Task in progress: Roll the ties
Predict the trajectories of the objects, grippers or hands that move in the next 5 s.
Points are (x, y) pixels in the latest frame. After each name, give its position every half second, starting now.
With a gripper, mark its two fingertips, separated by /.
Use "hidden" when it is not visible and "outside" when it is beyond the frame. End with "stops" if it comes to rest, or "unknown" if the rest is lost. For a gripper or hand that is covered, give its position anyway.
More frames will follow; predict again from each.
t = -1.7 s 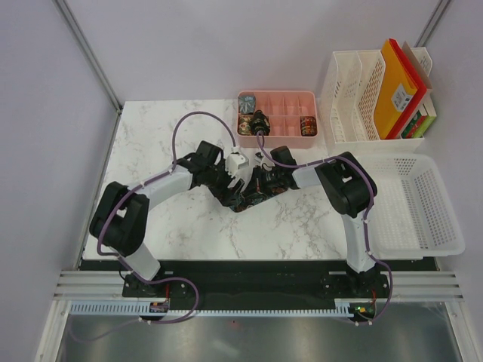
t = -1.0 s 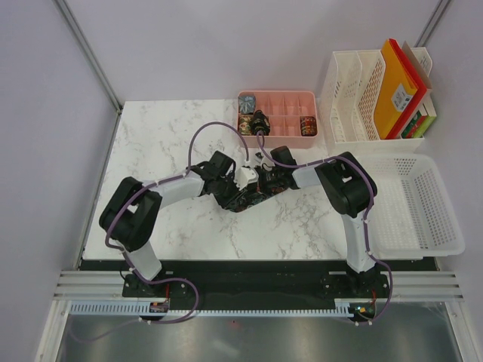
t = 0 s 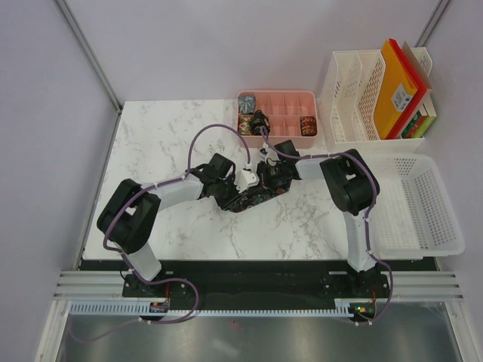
dark floral patterned tie: (258, 198) (256, 199) (255, 199) (254, 200) (254, 200) (254, 200) (252, 201) (250, 202) stops
robot's right gripper: (248, 194)/(248, 194) (247, 195)/(247, 195) (245, 194)/(248, 196) (245, 197)/(251, 201) (240, 193)/(246, 198) (242, 197)/(242, 197) (247, 199)/(247, 199) (248, 200)/(248, 200) (244, 204)/(244, 204) (244, 198)/(249, 201) (240, 201)/(246, 205)

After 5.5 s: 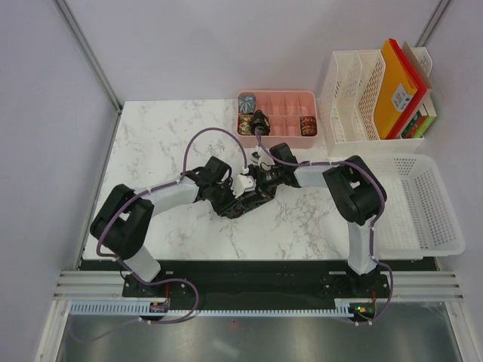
robot's right gripper: (236, 199)/(243, 203) (240, 203)/(240, 203) (244, 203)/(244, 203) (245, 202)/(245, 202) (245, 203)/(245, 203) (246, 201)/(249, 202) (247, 197)/(249, 197) (248, 200)/(249, 200) (247, 194)/(249, 194) (246, 192)/(248, 192) (253, 190)/(257, 191)

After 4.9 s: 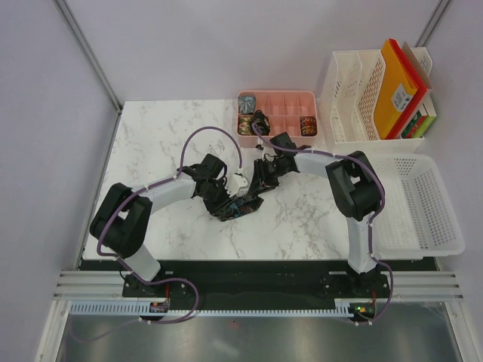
robot's left gripper: (222, 210)/(224, 215) (222, 210)/(224, 215) (222, 210)/(225, 215) (223, 209)/(225, 214) (223, 209)/(226, 215) (223, 209)/(226, 214) (223, 209)/(226, 215) (223, 209)/(227, 215) (227, 203)/(232, 211) (231, 198)/(237, 207) (229, 201)/(236, 213)
robot's right gripper: (249, 193)/(253, 194) (254, 191)/(258, 192) (257, 192)/(257, 192) (263, 201)/(263, 201) (255, 186)/(259, 188) (239, 196)/(244, 200) (234, 201)/(237, 204) (236, 202)/(236, 202) (242, 202)/(242, 202) (245, 204)/(245, 204) (245, 204)/(245, 204)

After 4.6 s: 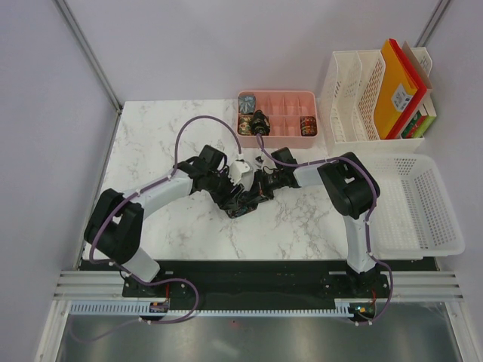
robot's left gripper: (231, 198)/(237, 207) (229, 202)/(237, 214) (232, 206)/(236, 213) (231, 207)/(234, 213) (230, 208)/(233, 214) (229, 206)/(234, 216) (235, 198)/(241, 210) (236, 201)/(242, 212) (239, 206)/(241, 211) stops

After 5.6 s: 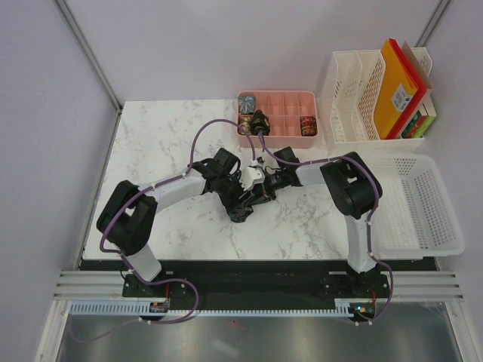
robot's left gripper: (238, 201)/(243, 213) (239, 202)/(244, 213) (240, 199)/(246, 213) (239, 191)/(245, 212) (240, 200)/(230, 225) (246, 199)/(233, 220) (248, 201)/(235, 217) (247, 204)/(237, 217) stops

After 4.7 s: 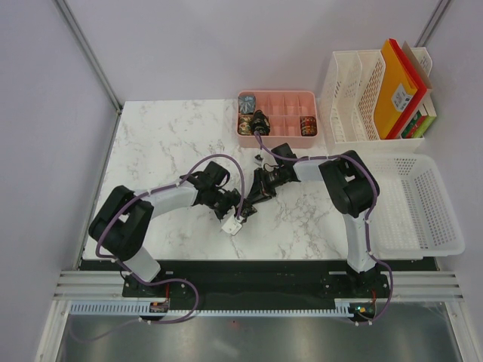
dark floral patterned tie: (243, 210) (244, 210) (244, 209) (243, 209) (248, 192) (258, 142) (263, 121) (246, 116) (236, 114) (232, 125) (233, 137)
pink compartment tray: (277, 119) (277, 119) (277, 119) (277, 119) (277, 119) (277, 119) (277, 119) (276, 119) (275, 119) (259, 133) (252, 145)
rolled gold patterned tie: (245, 125) (245, 125) (245, 125) (245, 125) (245, 125) hidden (245, 125) (245, 125) (244, 126) (229, 143) (219, 155)
rolled black patterned tie: (260, 123) (260, 123) (260, 123) (260, 123) (260, 123) (260, 123) (260, 123) (259, 123) (258, 124) (244, 140) (236, 153)
rolled red-brown patterned tie: (308, 126) (308, 126) (308, 126) (308, 126) hidden (308, 126) (308, 126) (308, 126) hidden hidden (286, 152)
robot's left gripper: (247, 206)/(238, 217) (249, 204)/(238, 217) (247, 207)/(242, 214) (246, 206)/(239, 214) (249, 187)/(247, 197) (252, 136)/(260, 141) (262, 118)/(272, 118) (240, 111)/(250, 110) (230, 108)/(241, 106) (227, 125)/(238, 123) (229, 140)/(239, 137)
robot's right gripper: (246, 203)/(248, 204) (247, 204)/(247, 204) (247, 203)/(247, 203) (244, 193)/(250, 196) (255, 142)/(266, 146) (267, 121)/(280, 121) (282, 125)/(291, 126) (275, 124)/(286, 124) (283, 131)/(283, 131) (270, 143)/(270, 143) (258, 159)/(262, 159)

